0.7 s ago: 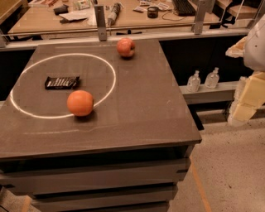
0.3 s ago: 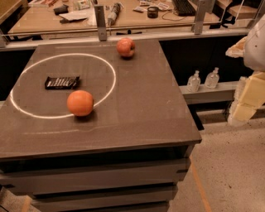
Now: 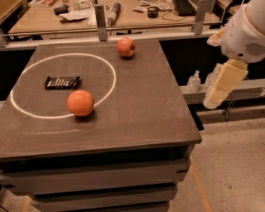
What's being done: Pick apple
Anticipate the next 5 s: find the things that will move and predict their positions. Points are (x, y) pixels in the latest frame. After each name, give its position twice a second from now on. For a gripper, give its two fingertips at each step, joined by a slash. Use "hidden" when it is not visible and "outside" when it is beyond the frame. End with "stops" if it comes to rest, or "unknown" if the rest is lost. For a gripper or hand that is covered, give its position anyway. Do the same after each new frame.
robot gripper: (209, 105)/(208, 42) (172, 86)/(178, 30) (153, 76)/(163, 23) (143, 69)/(156, 17) (133, 56)/(152, 8) (129, 53)/(149, 16) (125, 51)/(147, 25) (122, 55)/(142, 33) (119, 57)/(137, 37) (118, 55)/(133, 38) (121, 51)/(132, 38)

